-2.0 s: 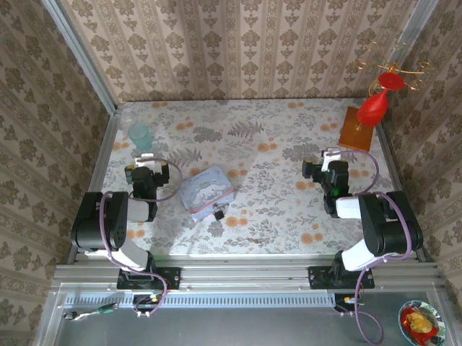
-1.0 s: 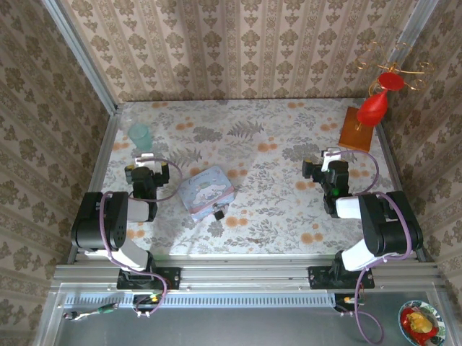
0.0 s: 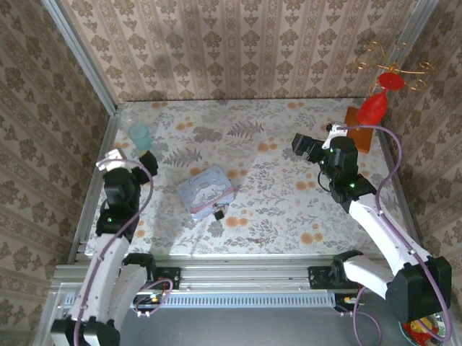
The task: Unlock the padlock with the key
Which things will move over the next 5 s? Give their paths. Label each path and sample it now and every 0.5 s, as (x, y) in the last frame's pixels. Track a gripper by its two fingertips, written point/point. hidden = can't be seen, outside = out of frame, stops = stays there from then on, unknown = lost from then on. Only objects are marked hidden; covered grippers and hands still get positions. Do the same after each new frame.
light blue tin box: (206, 193) (206, 193) (206, 193) (205, 191) (205, 178) stops
small black padlock: (219, 213) (219, 213) (219, 213) hidden hidden (214, 198) stops
robot's left gripper: (120, 165)/(145, 153) (151, 193)/(175, 185) (168, 204)/(192, 202) (164, 209)/(188, 205) (167, 211)/(190, 207) (177, 215)/(199, 213) (180, 215)/(202, 211) (181, 214)/(203, 211) (181, 214)/(203, 211) (183, 214)/(205, 211) (196, 212)/(216, 211)
robot's right gripper: (299, 135)/(324, 141) (251, 190)/(275, 186) (224, 222)/(246, 213) (209, 209)/(233, 202) (216, 194)/(240, 191) (251, 220)/(270, 218) (256, 237)/(268, 235) (256, 241)/(263, 240) (255, 241)/(259, 240) (258, 239)/(258, 239) (256, 224)/(257, 225)

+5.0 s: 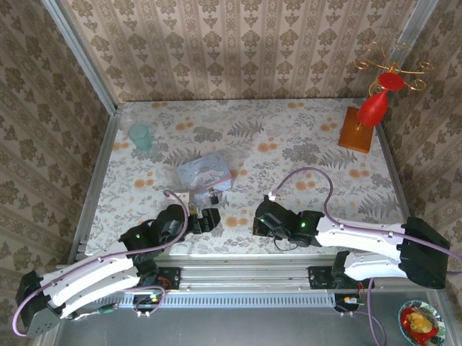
robot's left gripper: (197, 212)/(217, 211) (215, 198)/(231, 212) (232, 195)/(239, 209) (236, 196)/(239, 204) (235, 197)/(237, 202) (236, 200)/(236, 200) (231, 193)/(231, 194) (233, 196)/(233, 196) (234, 198)/(234, 198) (234, 197)/(234, 198) (225, 186)/(232, 198)
robot's right gripper: (256, 223)/(257, 223) (250, 194)/(251, 194) (240, 192)/(241, 192) (237, 196)/(237, 196) (236, 194)/(236, 194) (235, 192)/(235, 192) (236, 188)/(245, 192) (233, 194)/(239, 198) (233, 196)/(237, 199) (234, 197)/(235, 198) (242, 195)/(242, 195)

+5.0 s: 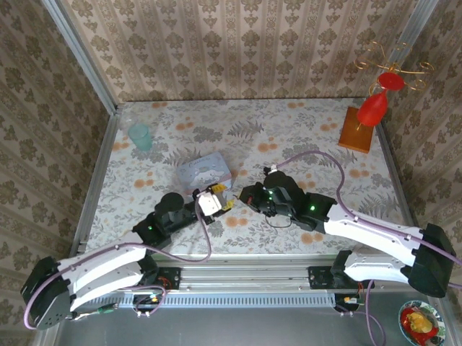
small metal key: (238, 197) (241, 185) (230, 185) (229, 186) (228, 187) (228, 187) (228, 185) (229, 184) (232, 185) (237, 189) (241, 192)
robot's left gripper: (227, 188)/(232, 199) (212, 178)/(222, 181) (220, 184)/(226, 180) (225, 182)/(229, 179) (226, 182)/(229, 179) (227, 181)/(228, 180) (227, 180)/(228, 180) (229, 179)/(229, 179) (229, 178)/(230, 177) (230, 177)/(230, 177) (206, 183)/(217, 179)
robot's right gripper: (240, 195)/(240, 195) (244, 185)/(244, 185) (234, 185)/(234, 185) (233, 185)/(233, 185) (231, 188)/(231, 188) (231, 187)/(231, 187) (231, 187)/(234, 188) (232, 184)/(237, 186) (230, 185)/(232, 187) (231, 186)/(231, 187) (237, 190)/(238, 191)

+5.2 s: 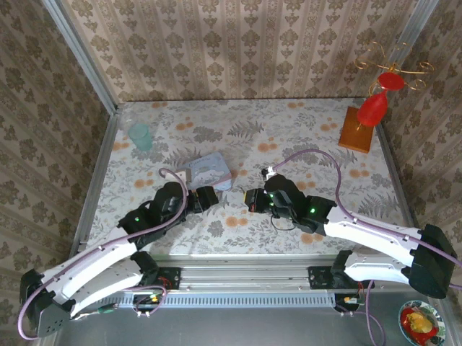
light blue tin box: (204, 177) (204, 175) (204, 173) (204, 170) (205, 171) (210, 176) (214, 179) (215, 181) stops
small metal key: (243, 194) (245, 197) (248, 200) (245, 201) (247, 202) (246, 207) (237, 211) (234, 211) stops
robot's left gripper: (199, 193)/(213, 190) (203, 204)/(220, 203) (204, 196)/(220, 195) (207, 191)/(217, 190) (212, 190)/(214, 190) (216, 197)/(218, 196) (221, 198)/(223, 197) (220, 200)/(222, 199) (220, 200)/(222, 199) (223, 197)/(224, 196) (225, 197)/(226, 196)
robot's right gripper: (246, 196)/(246, 196) (252, 199)/(253, 199) (250, 204)/(250, 204) (247, 205)/(247, 205) (250, 206)/(251, 207) (246, 211)/(246, 211) (239, 215)/(239, 215) (238, 215)/(238, 215) (236, 214)/(237, 214) stops

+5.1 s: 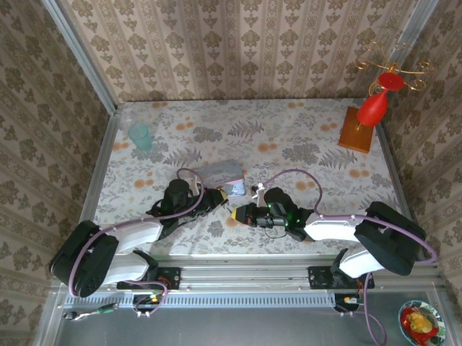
light blue tin box: (218, 181) (219, 182) (222, 182) (223, 181) (225, 181) (227, 182) (228, 182) stops
small black padlock: (224, 199) (225, 200) (227, 200) (228, 199) (230, 199) (232, 198) (233, 196) stops
small metal key: (230, 210) (230, 208) (232, 207) (233, 207) (234, 207) (236, 205) (237, 203) (238, 202) stops
robot's left gripper: (225, 197)/(226, 196) (226, 198)/(227, 197) (227, 198)/(229, 197) (229, 197)/(230, 196) (230, 197)/(231, 196) (232, 196)/(233, 195) (233, 194)/(234, 193) stops
robot's right gripper: (233, 215)/(234, 215) (233, 212)/(233, 212) (235, 211)/(235, 211) (236, 211)/(236, 211) (236, 211)/(236, 211) (239, 207)/(240, 207) (241, 205)/(241, 205) (242, 203)/(242, 204) (242, 202)/(242, 202) stops

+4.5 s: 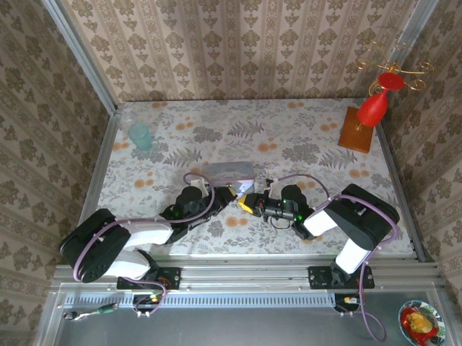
small black padlock: (235, 194) (235, 194) (236, 198) (236, 200) (237, 200) hidden hidden hidden hidden hidden (241, 203)
small metal key: (238, 200) (238, 200) (239, 206) (239, 208) hidden hidden hidden hidden (242, 210) stops
robot's left gripper: (234, 194)/(236, 193) (235, 194)/(236, 193) (236, 199)/(238, 198) (236, 200)/(237, 199) (237, 202)/(238, 201) (237, 203)/(239, 201) (240, 201)/(242, 200) (239, 203)/(241, 202) (239, 205)/(241, 204) (240, 204)/(242, 203) (234, 205)/(240, 201)
robot's right gripper: (240, 200)/(240, 201) (240, 200)/(240, 200) (248, 197)/(255, 201) (245, 215)/(253, 209) (242, 215)/(250, 207) (238, 212)/(243, 207) (241, 210)/(243, 208) (239, 212)/(241, 211) (240, 214)/(241, 213) (241, 214)/(242, 213) (244, 217)/(245, 217)

